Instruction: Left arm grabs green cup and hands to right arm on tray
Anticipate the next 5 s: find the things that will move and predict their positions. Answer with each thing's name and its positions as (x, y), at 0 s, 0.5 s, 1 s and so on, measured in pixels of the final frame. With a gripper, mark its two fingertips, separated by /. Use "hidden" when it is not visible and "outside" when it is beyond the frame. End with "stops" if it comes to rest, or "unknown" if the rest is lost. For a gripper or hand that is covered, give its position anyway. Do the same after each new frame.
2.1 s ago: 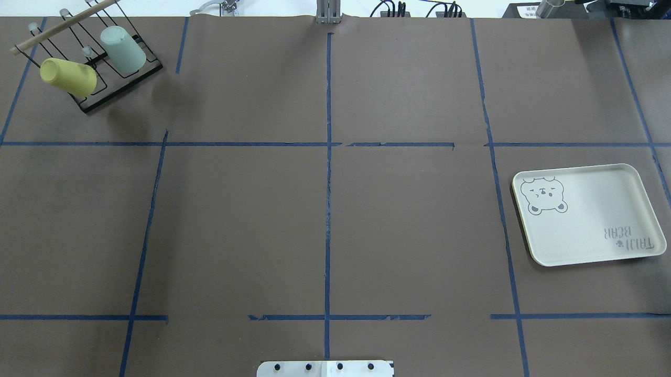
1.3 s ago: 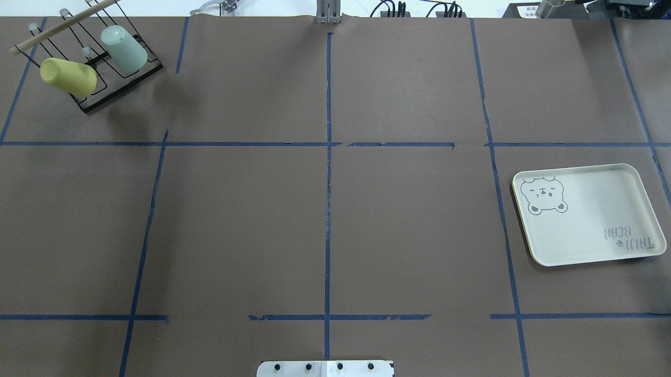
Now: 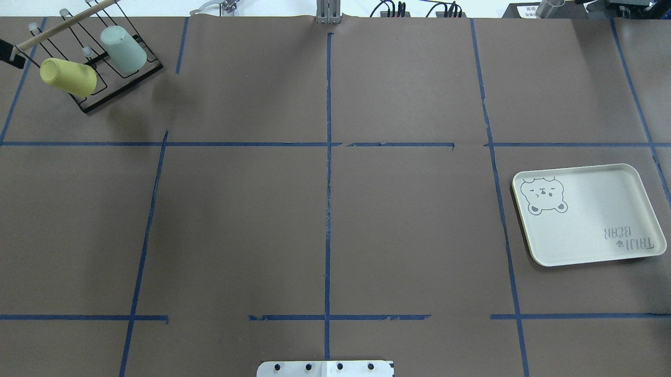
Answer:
pale green cup: (123, 50) (123, 50) (123, 50) (123, 50) (123, 50) (123, 50) (122, 49) (110, 34) (93, 17) (109, 23) (164, 52)
robot's left gripper: outside/(27, 63) (60, 17)/(100, 24) (90, 18)/(129, 24) (99, 30)/(136, 35) (105, 39)/(141, 44) (104, 41)/(141, 46) (107, 42)/(139, 45) (94, 25)/(121, 26) (68, 7)/(95, 5) (95, 24)/(120, 14) (152, 56)/(171, 38)
robot's right gripper: outside outside outside outside outside outside outside outside outside outside (627, 144)/(660, 147)

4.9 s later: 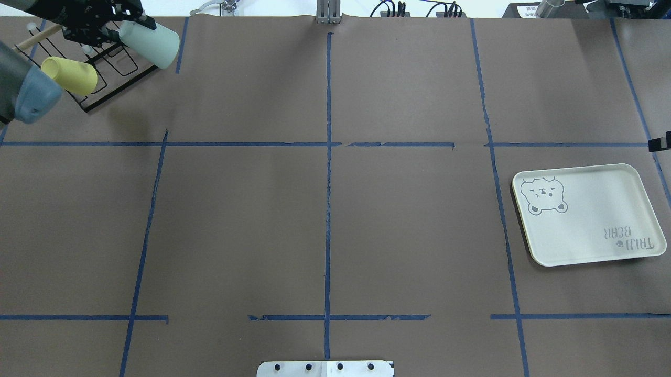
pale green cup: (149, 42) (204, 77) (245, 107) (280, 138) (297, 156) (305, 167) (312, 178) (316, 183) (317, 183) (319, 186) (321, 188)
robot's left gripper: (137, 45)/(158, 29) (193, 85)/(210, 62) (232, 112)/(247, 85) (267, 144)/(279, 116) (290, 173)/(299, 145) (303, 187)/(309, 158) (305, 190)/(311, 161) (306, 191)/(311, 161) (307, 193)/(313, 162) stops
robot's right gripper: (646, 147)/outside (561, 124)/(589, 136) (485, 125)/(505, 143) (414, 145)/(434, 162) (391, 150)/(403, 170) (375, 160)/(381, 182) (353, 166)/(359, 189) (341, 166)/(349, 189) (338, 164)/(346, 188) (335, 165)/(342, 186) (332, 168)/(337, 182)

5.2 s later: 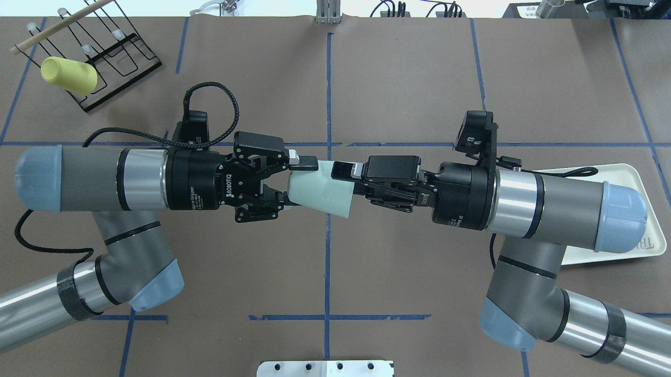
pale green cup: (322, 188) (324, 189) (325, 190) (326, 190) (327, 189) (330, 188) (349, 179) (392, 159) (435, 139) (528, 127) (594, 127)
robot's left gripper: (311, 197)/(317, 165) (314, 199)/(320, 167) (315, 198)/(321, 166) (316, 198)/(322, 167) (312, 202)/(319, 161) (307, 185)/(314, 140) (298, 141)/(307, 97) (256, 134)/(281, 105) (180, 128)/(219, 119) (60, 114)/(106, 125) outside
robot's right gripper: (332, 169)/(337, 182) (331, 169)/(337, 182) (331, 171)/(336, 182) (331, 174)/(334, 180) (332, 176)/(333, 177) (332, 176)/(333, 177) (338, 169)/(338, 170) (365, 148)/(366, 149) (436, 127)/(437, 128) (524, 116)/(526, 116) (589, 131)/(591, 131)

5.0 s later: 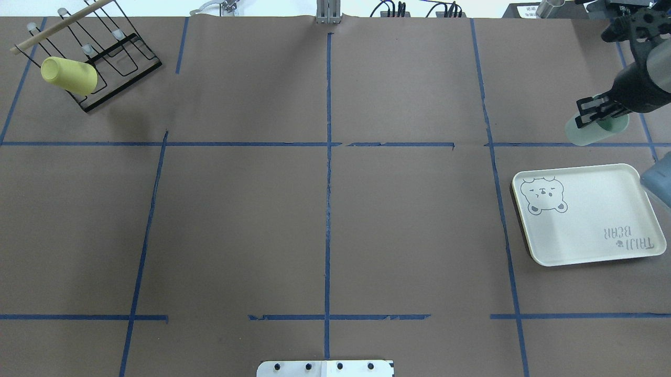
pale green cup: (597, 127) (630, 147) (635, 168) (615, 188) (602, 200) stops
robot's right gripper: (591, 133)/(593, 132) (625, 160)/(626, 160) (615, 171)/(616, 171) (585, 194)/(586, 194) (588, 210)/(592, 210) (584, 208)/(614, 206) (634, 178)/outside outside outside stops

